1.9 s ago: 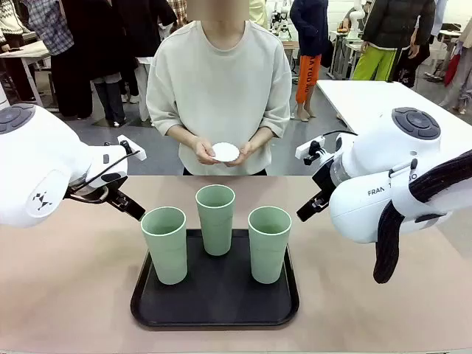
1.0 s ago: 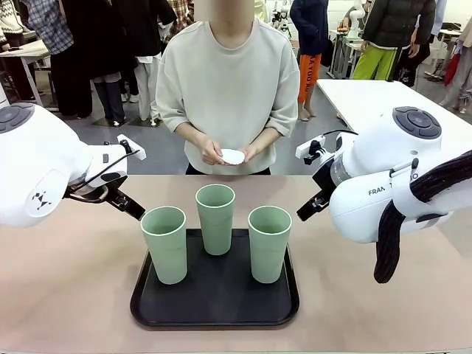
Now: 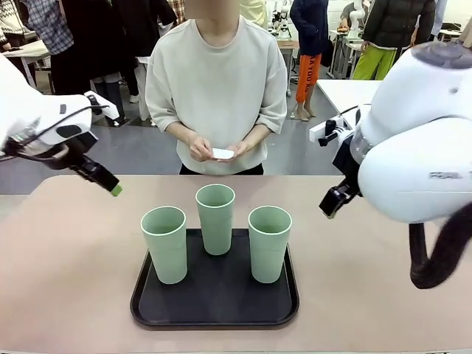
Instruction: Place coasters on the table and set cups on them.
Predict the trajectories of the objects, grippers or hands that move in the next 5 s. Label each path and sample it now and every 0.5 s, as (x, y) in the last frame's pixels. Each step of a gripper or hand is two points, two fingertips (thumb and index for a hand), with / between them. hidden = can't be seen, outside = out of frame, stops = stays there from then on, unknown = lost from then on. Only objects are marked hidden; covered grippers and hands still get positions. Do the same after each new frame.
white paper coaster: (222, 153) (220, 153) (220, 153) (222, 153) (221, 152) (218, 152) (216, 150) (215, 145) (226, 144) (314, 174) (350, 200)
white paper coaster: (222, 153) (220, 153) (220, 153) (222, 153) (221, 152) (218, 152) (216, 152) (214, 151) (211, 146) stops
white paper coaster: (222, 153) (220, 153) (220, 153) (222, 153) (221, 152) (218, 152) (216, 152) (214, 151) (211, 146) stops
hand on the left: (212, 153)/(212, 157) (210, 151)/(210, 155) (211, 151)/(210, 155) (213, 151)/(211, 155) (209, 150)/(210, 155) (207, 150)/(208, 155) (206, 147)/(209, 153) (208, 142)/(214, 148) stops
hand on the right: (230, 149)/(222, 160) (228, 148)/(219, 158) (230, 148)/(219, 158) (232, 149)/(221, 159) (232, 149)/(221, 158) (225, 149)/(223, 157) (222, 148)/(224, 154) (226, 143)/(222, 149) (238, 141)/(229, 148) (320, 170)/(326, 169) (354, 199)/(363, 190)
robot's left gripper: (121, 191)/(95, 175) (93, 212)/(67, 194) (111, 193)/(89, 193) (63, 176)/(60, 199) (4, 191)/outside outside stops
robot's right gripper: (354, 193)/(325, 212) (379, 204)/(346, 226) (355, 197)/(327, 202) (374, 187)/(367, 161) (433, 224)/(424, 195) (463, 231)/(455, 200) stops

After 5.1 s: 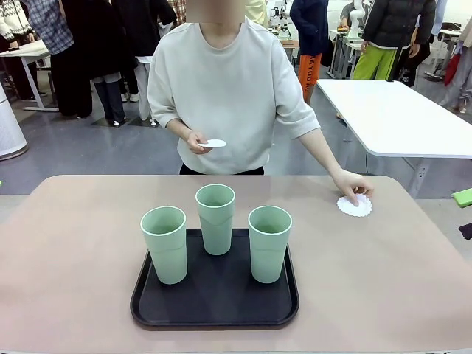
hand on the left: (206, 142)/(211, 149) (207, 143)/(212, 148) (197, 144)/(203, 149) (196, 145)/(203, 149) (203, 143)/(211, 148) stops
hand on the right: (357, 204)/(367, 194) (243, 145)/(239, 155) (212, 146)/(211, 150) (210, 148)/(212, 150) (216, 147)/(220, 150) (225, 148)/(227, 151) (226, 148)/(228, 151) (223, 148)/(227, 150) (222, 143)/(223, 147) stops
robot's right gripper: (463, 233)/(456, 201) (463, 233)/(456, 201) (463, 233)/(456, 201) (450, 213)/(436, 200) (391, 192)/(372, 198) (355, 208)/(341, 226) (361, 202)/(346, 218) (343, 194)/(337, 215) (319, 200)/(318, 223) (310, 218)/(314, 244) (310, 218)/(315, 246)

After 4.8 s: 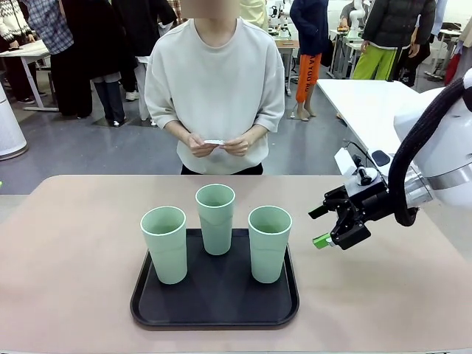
light green cup: (268, 244) (268, 244) (268, 244) (268, 244) (268, 244) (268, 244) (268, 244) (267, 245) (268, 244) (291, 204) (322, 164)
robot's right gripper: (311, 218)/(315, 244) (302, 218)/(310, 247) (293, 220)/(303, 247) (286, 226)/(296, 253) (279, 230)/(290, 255) (270, 234)/(282, 260) (265, 234)/(278, 261) (260, 245)/(264, 254) (260, 237)/(272, 261) (286, 194)/(294, 213) (315, 158)/(320, 176)

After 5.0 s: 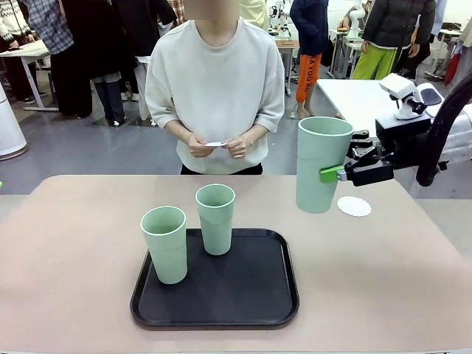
light green cup: (322, 164) (325, 165) (378, 162) (388, 161) (382, 160) (377, 159) (372, 166) (368, 172) (365, 177) stops
robot's right gripper: (315, 158)/(320, 176) (321, 159)/(325, 177) (383, 159)/(380, 173) (387, 155)/(384, 169) (380, 157)/(380, 170) (374, 154)/(376, 168) (369, 161)/(371, 175) (364, 167)/(366, 180) (361, 172)/(364, 185) stops

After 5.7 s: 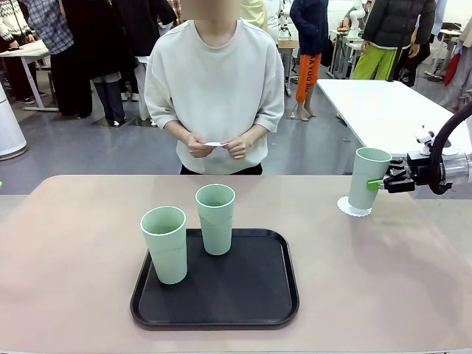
robot's right gripper: (365, 173)/(368, 185) (361, 175)/(365, 187) (361, 174)/(364, 187) (359, 176)/(364, 190) (362, 184)/(367, 199) (376, 187)/(378, 202) (412, 181)/(416, 198) (437, 157)/(426, 175) (445, 149)/(415, 159) stops

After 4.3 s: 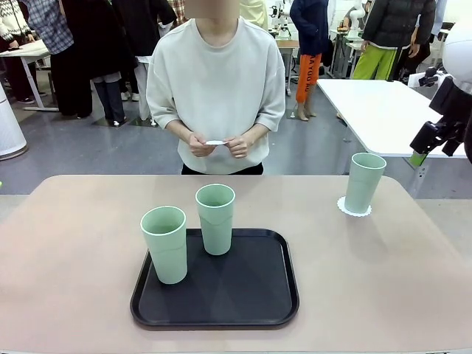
white paper coaster: (215, 142) (216, 142) (216, 142) (215, 142) (216, 142) (215, 143) (216, 145) (219, 165) hidden (223, 202) (223, 202)
white paper coaster: (215, 142) (215, 142) (215, 142) (214, 142) (215, 142) (214, 143) (213, 144) (209, 143) (206, 142) stops
hand on the left: (206, 141)/(215, 146) (206, 141)/(214, 146) (206, 141)/(214, 146) (206, 141)/(214, 146) (206, 141)/(215, 146) (205, 142)/(212, 148) (204, 143)/(209, 149) (201, 143)/(205, 149) (198, 142)/(204, 148) stops
hand on the right: (224, 139)/(223, 145) (224, 139)/(224, 145) (223, 139)/(224, 145) (223, 141)/(223, 146) (225, 141)/(223, 146) (225, 142)/(223, 147) (226, 143)/(223, 149) (226, 163)/(225, 168) (230, 191)/(233, 196) (228, 164)/(225, 174) (211, 140)/(211, 147)
robot's right gripper: (446, 153)/(415, 162) (444, 150)/(414, 160) (444, 150)/(414, 160) (440, 161)/(415, 153) (467, 209)/(455, 185) outside outside stops

